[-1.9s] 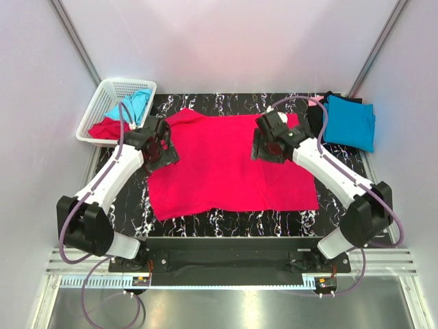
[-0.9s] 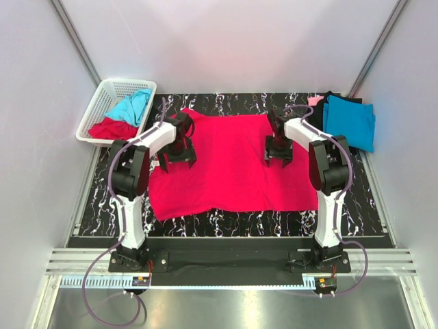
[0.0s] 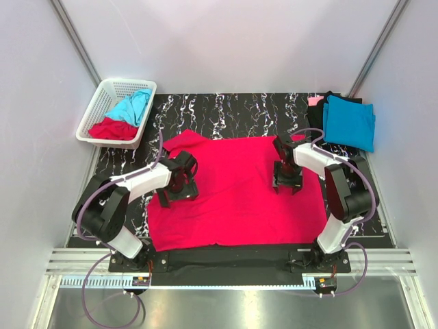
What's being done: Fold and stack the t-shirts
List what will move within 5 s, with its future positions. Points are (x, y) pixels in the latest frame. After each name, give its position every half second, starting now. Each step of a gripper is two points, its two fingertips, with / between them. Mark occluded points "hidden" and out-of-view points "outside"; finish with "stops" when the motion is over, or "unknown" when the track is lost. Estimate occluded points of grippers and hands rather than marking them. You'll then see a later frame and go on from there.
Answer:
robot's left gripper: (170, 206)/(191, 199) (166, 161)/(190, 153) (166, 150)/(185, 141) (166, 136)/(183, 125) (154, 151)/(169, 142) (162, 150)/(168, 145) (166, 146)/(166, 146) (167, 135)/(167, 135) (171, 123)/(171, 123) (175, 125)/(175, 125) (175, 125)/(175, 125)
robot's right gripper: (278, 192)/(292, 193) (281, 155)/(296, 157) (275, 151)/(290, 153) (266, 144)/(279, 146) (266, 152)/(278, 154) (267, 151)/(279, 153) (268, 151)/(281, 153) (273, 140)/(286, 144) (293, 132)/(305, 137) (294, 135)/(307, 140) (305, 138)/(305, 138)

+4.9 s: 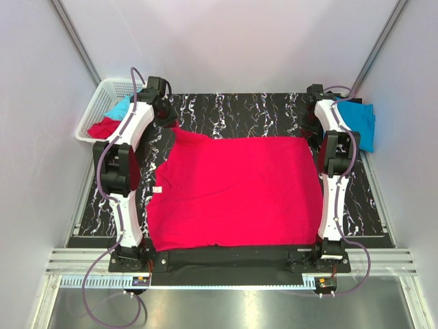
red t-shirt: (235, 193) (235, 191) (236, 191) (236, 193) (235, 197) (235, 202) (235, 207) stops
robot's left gripper: (175, 125)/(175, 125) (173, 123)/(173, 123) (169, 120)/(169, 120) (158, 122)/(158, 122) (154, 129)/(154, 129) (153, 150)/(153, 150) (154, 177)/(154, 177) (148, 197)/(156, 191) (165, 181)/(174, 177) (181, 181)/(189, 178) (176, 168)/(183, 165)
robot's right gripper: (305, 137)/(305, 137) (306, 140)/(306, 140) (313, 135)/(313, 135) (317, 143)/(317, 143) (321, 148)/(321, 148) (319, 163)/(319, 163) (318, 180)/(318, 180) (318, 179)/(325, 185) (303, 179)/(308, 182) (294, 179)/(299, 182) (285, 181)/(289, 183)

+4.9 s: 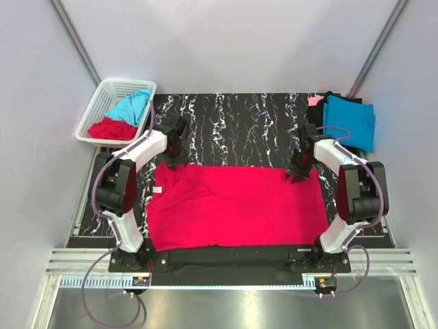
red t-shirt: (235, 207) (235, 207) (235, 207) (235, 207) (236, 207) (237, 206) (237, 206) (237, 198) (236, 180) (235, 166) (235, 166)
robot's left gripper: (177, 169)/(184, 166) (165, 172)/(172, 169) (155, 177)/(161, 175) (145, 175)/(152, 174) (146, 172)/(154, 169) (163, 163)/(171, 159) (179, 174)/(187, 172) (177, 174)/(185, 172) (171, 154)/(179, 151) (176, 137)/(184, 134) (169, 125)/(178, 121)
robot's right gripper: (286, 180)/(291, 182) (284, 183)/(287, 185) (284, 185)/(287, 186) (286, 186)/(287, 186) (289, 186)/(289, 186) (290, 176)/(299, 179) (288, 183)/(301, 187) (287, 182)/(301, 185) (282, 157)/(294, 159) (280, 146)/(291, 148) (281, 145)/(292, 146)

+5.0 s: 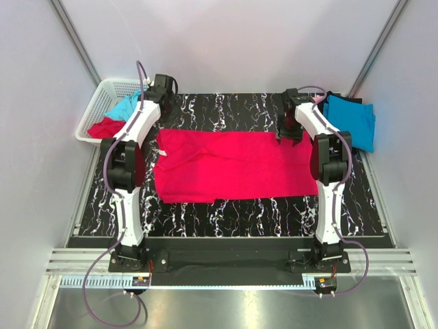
robot's left gripper: (169, 120)/(178, 116) (177, 144)/(186, 140) (181, 140)/(189, 135) (184, 145)/(191, 142) (182, 146)/(187, 144) (185, 146)/(185, 146) (188, 148)/(188, 148) (186, 180)/(189, 179) (181, 184)/(194, 180) (183, 173)/(195, 169) (173, 174)/(184, 170)
robot's right gripper: (281, 144)/(292, 145) (262, 140)/(273, 141) (259, 152)/(269, 152) (261, 150)/(271, 151) (262, 152)/(271, 153) (263, 154)/(272, 155) (265, 158)/(273, 159) (265, 155)/(274, 156) (266, 156)/(274, 156) (271, 169)/(280, 169) (271, 173)/(284, 174)

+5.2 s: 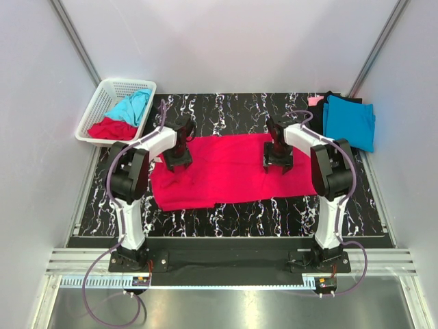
red t-shirt: (233, 170) (230, 156) (231, 149) stops
robot's left gripper: (174, 171)/(184, 168) (175, 157)/(186, 153) (178, 144)/(189, 140) (168, 155)/(180, 151) (155, 183)/(167, 177) (161, 183)/(171, 178) (167, 167)/(173, 164) (169, 162)/(169, 162) (166, 159)/(177, 154) (155, 175)/(169, 168) (159, 176)/(163, 175)
robot's right gripper: (268, 172)/(282, 173) (263, 158)/(277, 159) (270, 156)/(284, 157) (276, 169)/(290, 171) (273, 190)/(287, 191) (274, 189)/(288, 191) (273, 188)/(286, 189) (271, 187)/(284, 189) (267, 186)/(279, 187) (265, 188)/(277, 189) (265, 190)/(276, 191)

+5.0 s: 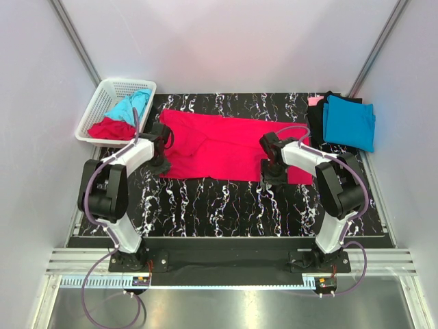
robot's left gripper: (159, 177)/(163, 175) (158, 176)/(165, 173) (162, 175)/(162, 175) (169, 178)/(169, 178) (180, 160)/(184, 158) (162, 176)/(168, 174) (157, 194)/(174, 187) (163, 195)/(176, 190) (167, 191)/(168, 191) (177, 166)/(177, 166) (180, 159)/(195, 155)
robot's right gripper: (265, 190)/(276, 191) (265, 189)/(276, 190) (265, 188)/(276, 189) (263, 189)/(274, 189) (263, 190)/(273, 190) (263, 190)/(273, 190) (257, 192)/(268, 192) (252, 192)/(263, 192) stops

